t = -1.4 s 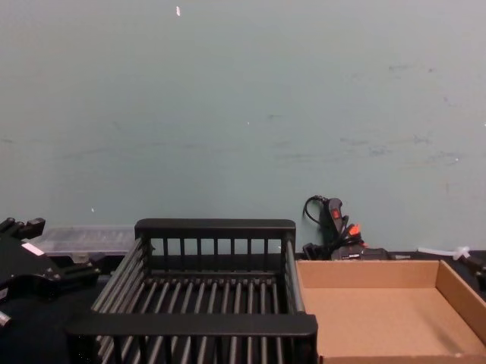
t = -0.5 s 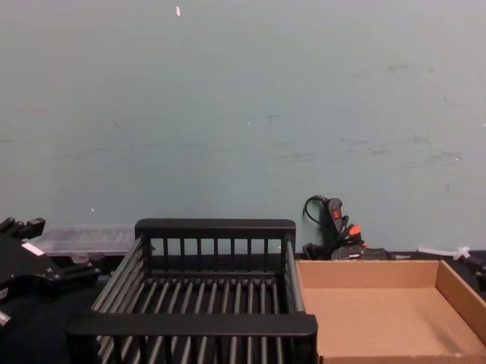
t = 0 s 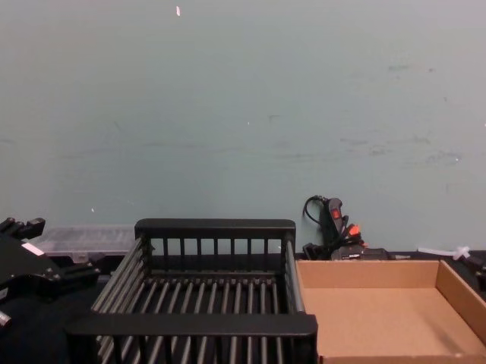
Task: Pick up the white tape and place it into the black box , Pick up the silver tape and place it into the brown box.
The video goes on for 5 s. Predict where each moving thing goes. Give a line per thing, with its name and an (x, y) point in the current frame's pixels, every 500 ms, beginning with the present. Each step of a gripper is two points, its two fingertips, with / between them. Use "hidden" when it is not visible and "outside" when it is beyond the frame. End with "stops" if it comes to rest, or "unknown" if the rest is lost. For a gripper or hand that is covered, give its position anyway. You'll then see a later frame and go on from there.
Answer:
right gripper: (463, 263)/(484, 233) (458, 274)/(484, 245) (452, 285)/(484, 256) (449, 318)/(484, 288) (448, 346)/(484, 315) outside outside outside outside outside outside

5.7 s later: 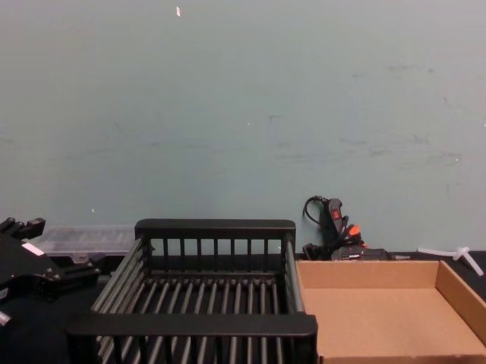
silver tape roll: hidden hidden (446, 353) (432, 324) (419, 294) (407, 273) (403, 286) (400, 304) (401, 320) stops
right gripper: outside outside (450, 337)/(459, 331) (435, 308)/(444, 302) (421, 278)/(429, 273) (409, 257)/(416, 252) (405, 270)/(413, 265) (398, 279)/(415, 270) (389, 283)/(426, 263) (384, 285)/(432, 261) (384, 297)/(433, 272)

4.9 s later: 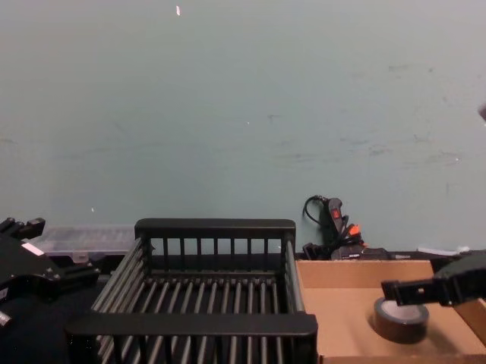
right gripper: (384, 290)/(433, 265) (385, 328)/(434, 297) (378, 337)/(432, 315) (359, 354)/(416, 336) outside outside outside outside outside outside outside

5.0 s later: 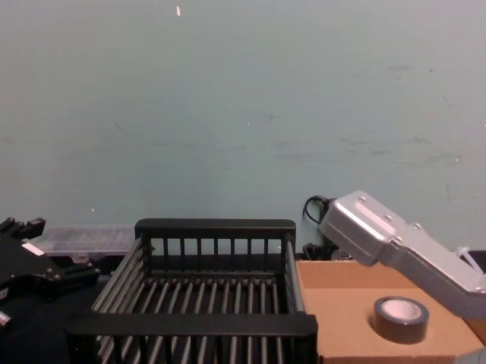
white tape roll: hidden hidden hidden (267, 271) (267, 248) (265, 225) (254, 236) (245, 260) (247, 289) (248, 301) (248, 303)
right gripper: outside outside (292, 348)/(297, 347) (287, 270)/(293, 264) (286, 218)/(292, 211) (284, 199)/(290, 193) (273, 212)/(279, 207) (260, 228)/(268, 221) (254, 234)/(269, 222) (265, 235)/(290, 217) (288, 233)/(323, 209)

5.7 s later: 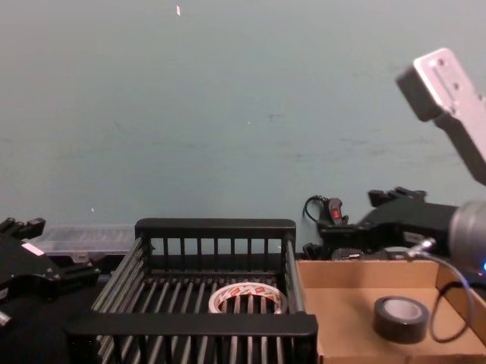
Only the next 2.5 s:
right gripper: (320, 230)/(371, 197) (354, 247)/(407, 214) (381, 262)/(436, 227) stops

